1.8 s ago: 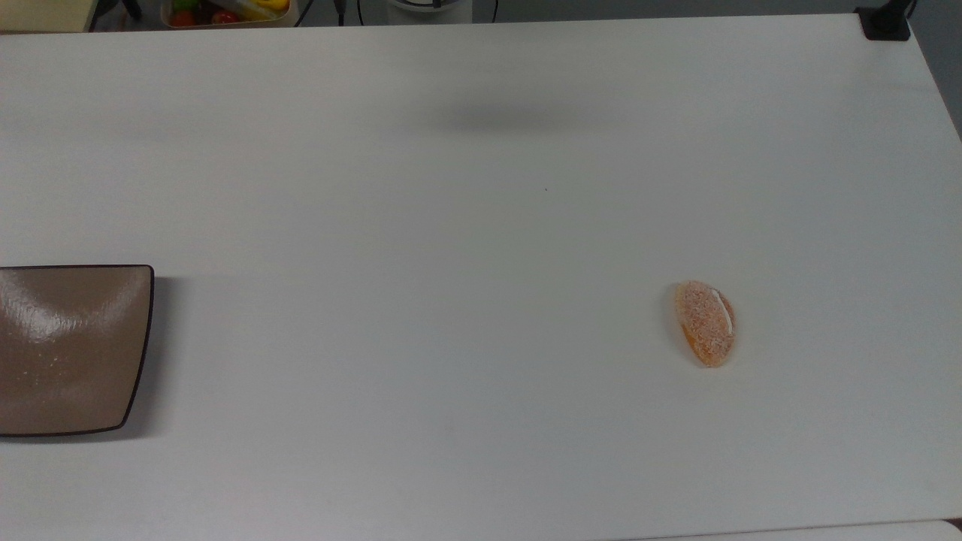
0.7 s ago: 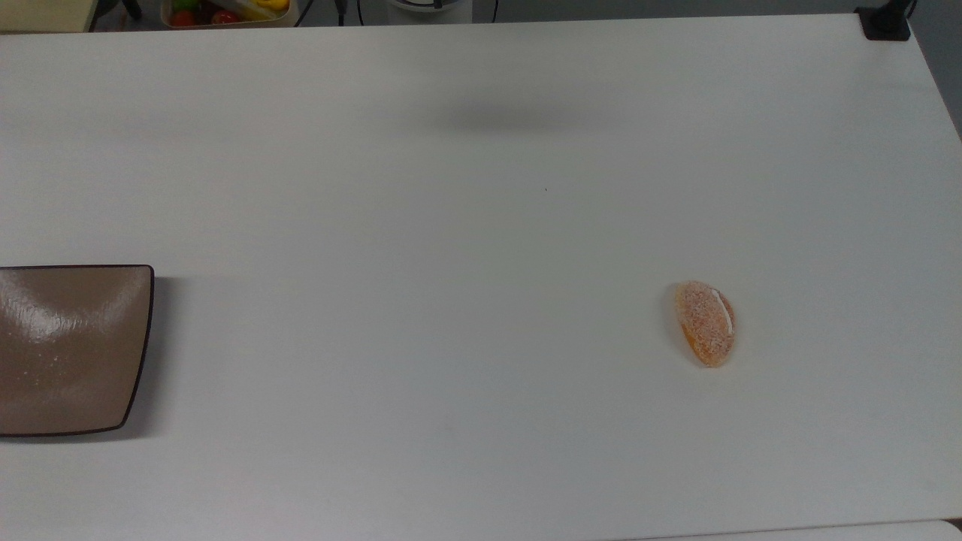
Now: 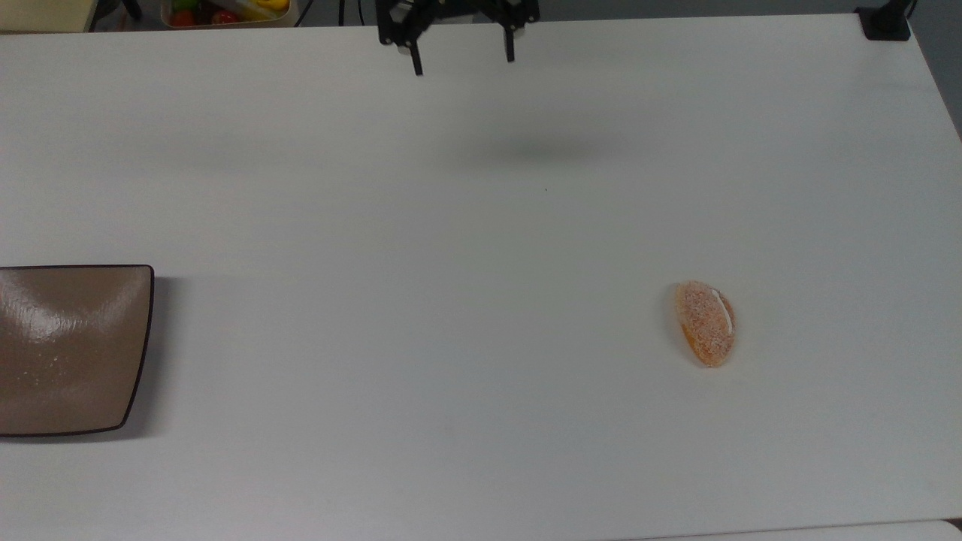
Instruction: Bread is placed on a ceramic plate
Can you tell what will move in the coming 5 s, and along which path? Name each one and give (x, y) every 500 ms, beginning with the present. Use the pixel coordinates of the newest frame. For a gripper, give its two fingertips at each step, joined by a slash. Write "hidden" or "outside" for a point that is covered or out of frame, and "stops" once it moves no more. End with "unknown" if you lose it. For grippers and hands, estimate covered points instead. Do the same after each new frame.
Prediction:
oval sugared bread: (705, 323) (705, 323) (705, 323) (705, 323) (705, 323) (705, 323) (705, 323) (705, 323) (706, 323) (702, 316) (679, 280)
gripper: (420, 66)/(504, 55) (487, 115)/(571, 98) (579, 174)/(662, 155) (648, 253)/(730, 235) (677, 310)/(750, 291) (689, 334)/(756, 316) (694, 339)/(758, 320) (692, 340)/(753, 321) (695, 342)/(736, 330) (707, 334)/(724, 329) (685, 306)/(705, 303)

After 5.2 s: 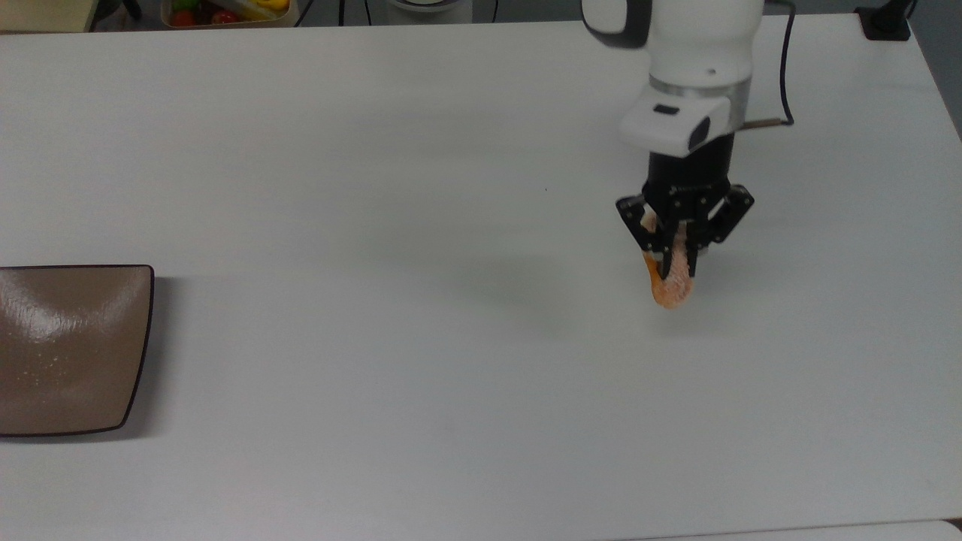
oval sugared bread: (666, 260) (611, 175) (478, 130) (323, 122) (185, 151) (108, 255) (79, 325) (81, 342) (73, 344) stops
gripper: (666, 275)/(686, 273) (610, 189)/(633, 188) (474, 143)/(496, 138) (310, 139)/(331, 132) (173, 168)/(194, 162) (84, 267)/(106, 265) (57, 337)/(78, 338) (63, 354)/(89, 355) (12, 343)/(90, 349) outside/(74, 301) (71, 135)/(165, 125)

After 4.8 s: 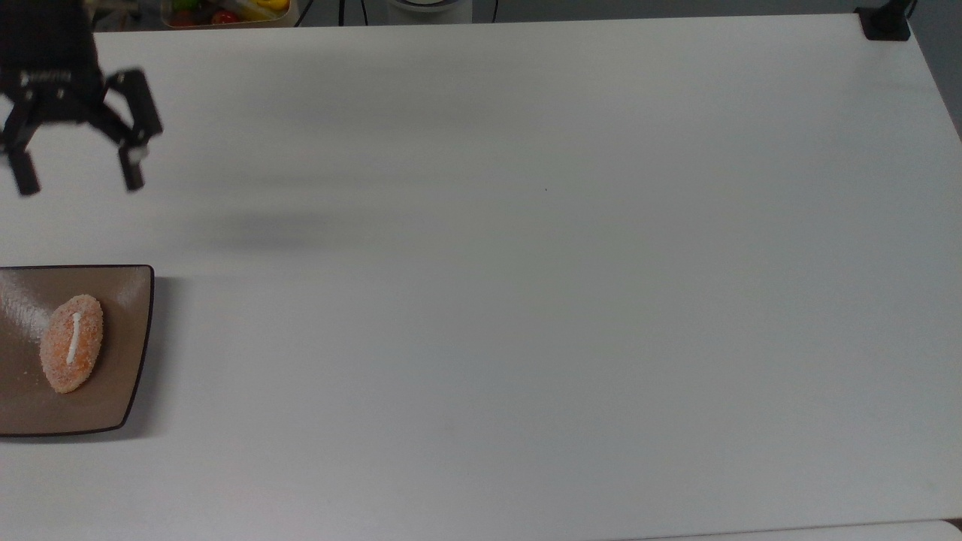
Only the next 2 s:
gripper: (38, 191)/(134, 187) (165, 46)/(250, 32) outside outside (350, 17)/(436, 18)

